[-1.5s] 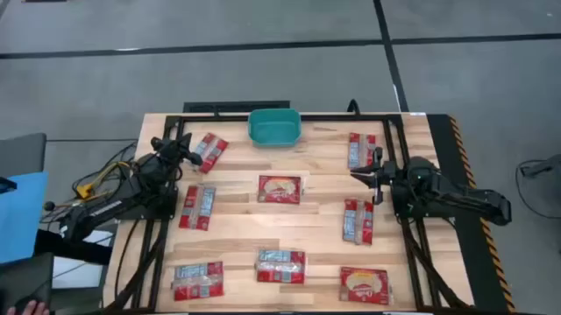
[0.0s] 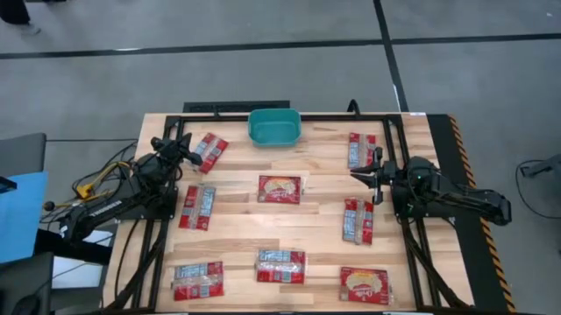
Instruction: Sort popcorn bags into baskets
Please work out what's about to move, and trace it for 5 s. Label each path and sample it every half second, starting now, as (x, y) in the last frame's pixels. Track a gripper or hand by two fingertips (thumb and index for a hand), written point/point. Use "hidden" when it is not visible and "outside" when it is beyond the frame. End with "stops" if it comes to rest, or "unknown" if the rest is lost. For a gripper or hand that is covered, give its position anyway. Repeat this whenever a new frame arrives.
robot's left gripper: (191, 133)/(191, 133) (191, 133)/(191, 133) (191, 132)/(191, 132) (194, 134)/(194, 134) (194, 135)/(194, 135) (190, 132)/(190, 132) (187, 131)/(187, 131) (181, 130)/(181, 130) (203, 135)/(203, 135) (213, 149)/(213, 149) (217, 157)/(217, 157)
robot's right gripper: (350, 175)/(350, 171) (350, 175)/(350, 171) (350, 171)/(351, 167) (351, 166)/(352, 162) (351, 166)/(352, 162) (354, 158)/(355, 154) (361, 143)/(363, 140) (367, 135)/(373, 131) (365, 136)/(370, 132) (358, 149)/(363, 147) (356, 150)/(364, 147)

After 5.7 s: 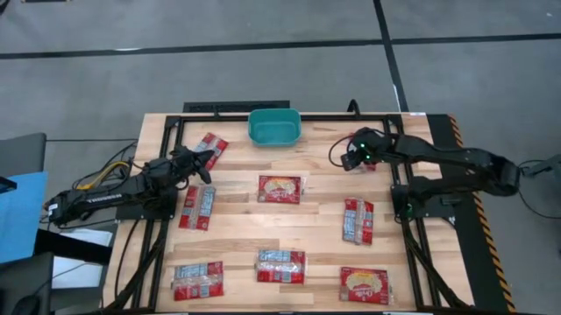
red popcorn bag: (209, 153) (209, 153) (209, 153) (209, 153) (209, 153) (209, 153) (208, 155) (208, 155) (208, 155) (207, 158) (216, 165)
robot's left gripper: (214, 151)/(214, 151) (211, 143)/(212, 144) (206, 138)/(213, 144) (216, 147)/(221, 153) (207, 152)/(215, 158) (207, 154)/(214, 159) (210, 158)/(215, 161) (212, 161)/(219, 167) (209, 166)/(210, 167) (216, 165)/(216, 165) (221, 160)/(221, 160)
robot's right gripper: (346, 158)/(356, 154) (338, 154)/(348, 149) (339, 149)/(349, 142) (335, 165)/(345, 157) (331, 178)/(340, 170) stops

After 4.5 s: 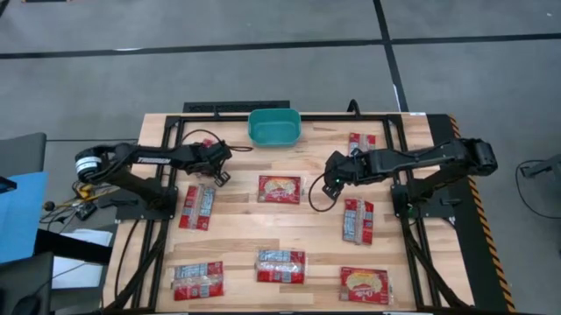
red popcorn bag: (207, 158) (216, 165) (225, 172) (238, 181) (255, 195) (254, 218) (253, 223) (255, 224) (257, 220) (250, 212) (241, 201)
robot's left gripper: (216, 165)/(216, 165) (221, 160)/(221, 160) (224, 167)/(224, 167) (236, 181)/(236, 181) (251, 190)/(251, 190) (254, 190)/(254, 190) (238, 220)/(236, 225) (238, 227)/(232, 237) (237, 231)/(237, 232) (243, 213)/(243, 213) (240, 191)/(240, 191)
robot's right gripper: (329, 179)/(338, 168) (329, 179)/(337, 169) (325, 180)/(332, 168) (309, 180)/(316, 168) (291, 194)/(292, 178) (299, 190)/(302, 175) (294, 203)/(297, 189) (291, 202)/(294, 188) (291, 204)/(293, 190) (282, 222)/(280, 206) (274, 217)/(274, 201)

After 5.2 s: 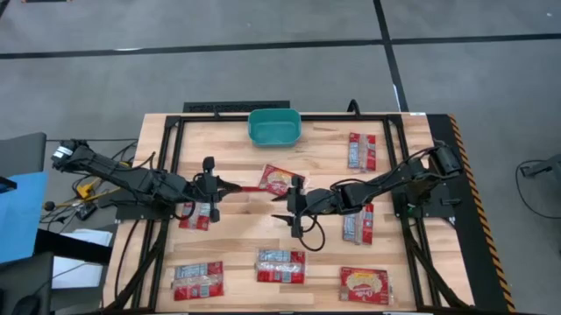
red popcorn bag: (243, 190) (241, 188) (239, 187) (240, 192) (241, 193) (252, 192) (268, 191) (275, 188) (275, 188) (276, 169) (278, 145)
robot's left gripper: (241, 186)/(241, 186) (242, 182)/(242, 182) (241, 181)/(241, 181) (241, 184)/(241, 184) (242, 183)/(242, 183) (242, 181)/(242, 182) (249, 183)/(250, 199) (261, 173)/(263, 193) (281, 180)/(280, 190) (280, 180)/(280, 181) (274, 146)/(274, 146)
robot's right gripper: (271, 215)/(272, 199) (267, 209)/(268, 194) (261, 195)/(264, 181) (260, 196)/(262, 181) (259, 197)/(260, 184) (268, 198)/(268, 197) (292, 190)/(292, 189) (296, 190)/(296, 189) (298, 190)/(298, 189) (297, 189)/(297, 187) (291, 182)/(294, 170)

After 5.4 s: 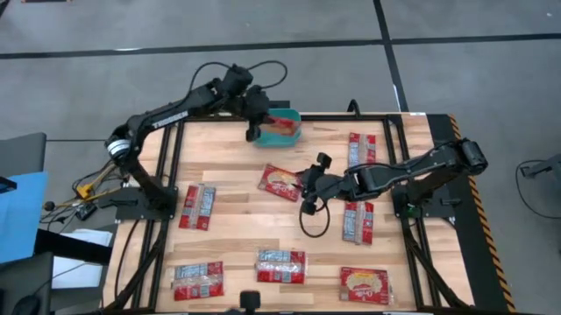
hand on the left: outside outside (245, 292)/(241, 280) (245, 290)/(239, 277) (236, 298)/(230, 285) outside outside outside outside outside outside
robot's left gripper: (274, 120)/(274, 120) (277, 111)/(277, 111) (277, 112)/(277, 112) (272, 110)/(273, 112) (267, 101)/(268, 106) (261, 121)/(261, 126) (242, 175)/(242, 175) (234, 195)/(234, 195) (241, 187)/(242, 191) (239, 191)/(241, 194) (211, 209)/(214, 212)
robot's right gripper: (293, 185)/(297, 174) (298, 187)/(302, 179) (300, 185)/(304, 178) (300, 185)/(304, 177) (300, 182)/(304, 174) (286, 182)/(289, 174) (279, 188)/(280, 180) (263, 194)/(265, 188) (284, 196)/(288, 186) (280, 199)/(281, 190) (273, 192)/(275, 186)

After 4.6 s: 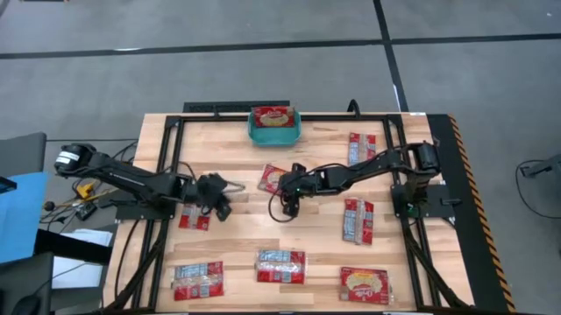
robot's left gripper: (230, 199)/(232, 202) (208, 209)/(211, 212) (202, 209)/(202, 209) (217, 202)/(217, 202) (204, 204)/(208, 208) (194, 203)/(201, 209) (204, 204)/(204, 204) (213, 198)/(214, 198) (194, 208)/(200, 216) (186, 211)/(192, 221) (201, 216)/(201, 216)

